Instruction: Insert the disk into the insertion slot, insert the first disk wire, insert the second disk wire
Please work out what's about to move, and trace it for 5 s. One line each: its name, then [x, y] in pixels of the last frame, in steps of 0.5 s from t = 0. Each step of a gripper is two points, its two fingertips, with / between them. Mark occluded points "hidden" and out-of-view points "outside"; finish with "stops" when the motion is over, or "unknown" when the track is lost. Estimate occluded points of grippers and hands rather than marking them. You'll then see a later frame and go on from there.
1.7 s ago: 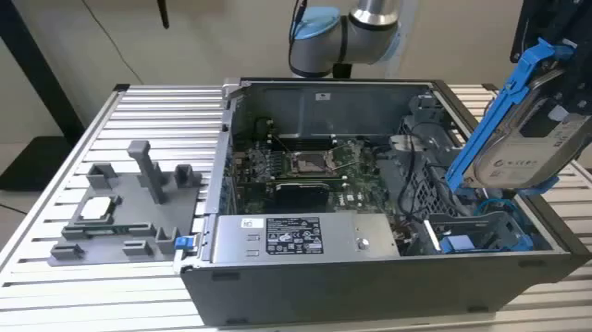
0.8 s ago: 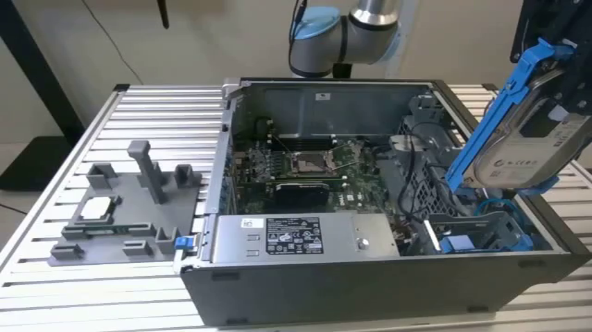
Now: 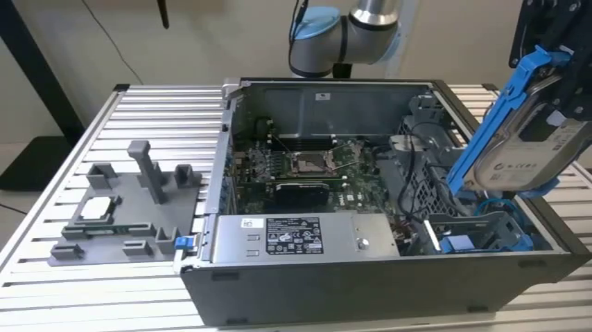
hard disk in blue caddy: [535, 131] [535, 133] [535, 135] [534, 138] [532, 141] [529, 144] [527, 147] [524, 150] [521, 153] [518, 157] [516, 160]
gripper: [522, 129]/[522, 129] [522, 132]/[522, 132] [522, 134]/[522, 134] [522, 135]/[522, 135] [519, 138]/[519, 138] [517, 141]/[517, 141] [515, 145]/[515, 145] [512, 148]/[512, 148] [510, 152]/[510, 152] [507, 155]/[507, 155] [505, 158]/[505, 158]

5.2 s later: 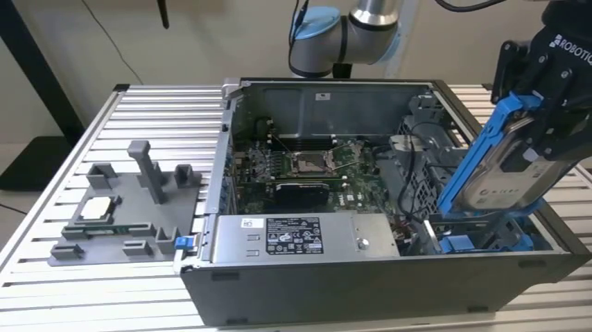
hard disk in blue caddy: [515, 161] [513, 164] [511, 168] [508, 172] [505, 174] [503, 177] [503, 180] [504, 183] [501, 186] [498, 190] [495, 196]
gripper: [505, 159]/[505, 159] [502, 162]/[502, 162] [500, 166]/[500, 166] [497, 170]/[497, 170] [494, 174]/[494, 174] [492, 175]/[492, 175] [491, 177]/[491, 177] [493, 181]/[493, 181] [491, 184]/[491, 184] [488, 188]/[488, 188] [485, 193]/[485, 193]

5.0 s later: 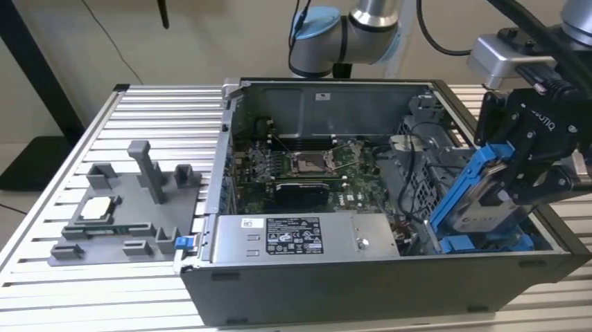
hard disk in blue caddy: [495, 196] [490, 202] [489, 203] [477, 226] [461, 255] stops
gripper: [485, 193]/[485, 193] [481, 198]/[481, 198] [480, 199]/[480, 199] [468, 166]/[506, 224] [468, 165]/[506, 224] [470, 162]/[509, 220] [471, 156]/[510, 214] [468, 150]/[506, 206] [466, 145]/[502, 199] [466, 141]/[501, 195] [464, 141]/[498, 193]

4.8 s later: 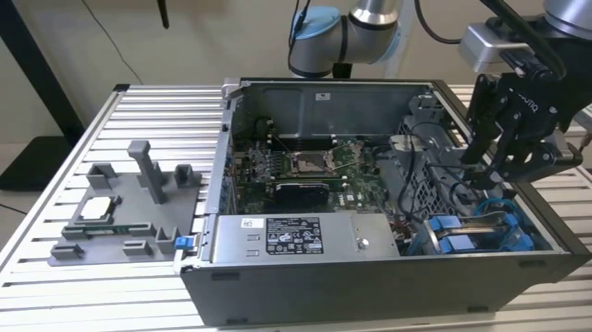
black disk cable: [442, 172] [442, 172] [443, 172] [443, 172] [444, 172] [445, 173] [449, 174] [451, 175] [453, 177] [455, 178] [458, 179]
gripper: [465, 141]/[499, 194] [463, 140]/[496, 192] [463, 139]/[497, 191] [475, 171]/[475, 171] [476, 170]/[476, 170] [474, 170]/[474, 170] [479, 174]/[479, 174] [484, 180]/[484, 180] [487, 186]/[487, 186] [486, 193]/[486, 193] [487, 198]/[487, 198]

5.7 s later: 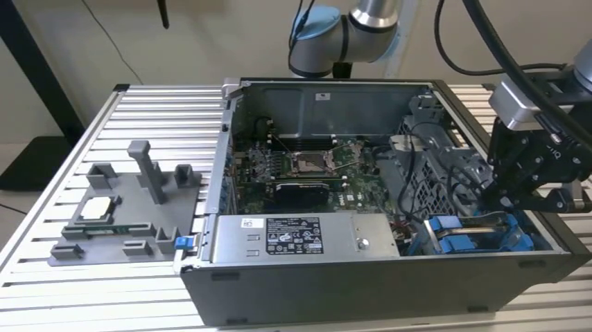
gripper: [491, 200]/[491, 200] [493, 203]/[493, 203] [494, 205]/[494, 205] [495, 207]/[495, 207] [495, 209]/[495, 209] [494, 209]/[494, 209] [493, 209]/[493, 209] [492, 210]/[492, 210] [492, 211]/[492, 211] [491, 214]/[491, 214] [483, 179]/[517, 236]

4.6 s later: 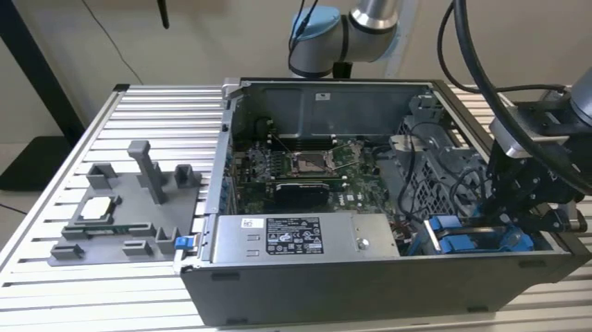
gripper: [490, 214]/[490, 214] [485, 176]/[519, 234] [493, 165]/[530, 223] [496, 155]/[533, 214] [500, 153]/[538, 210] [505, 151]/[543, 208] [505, 154]/[543, 210] [504, 156]/[541, 211] [502, 155]/[538, 211] [500, 156]/[535, 211] [509, 188]/[509, 188]

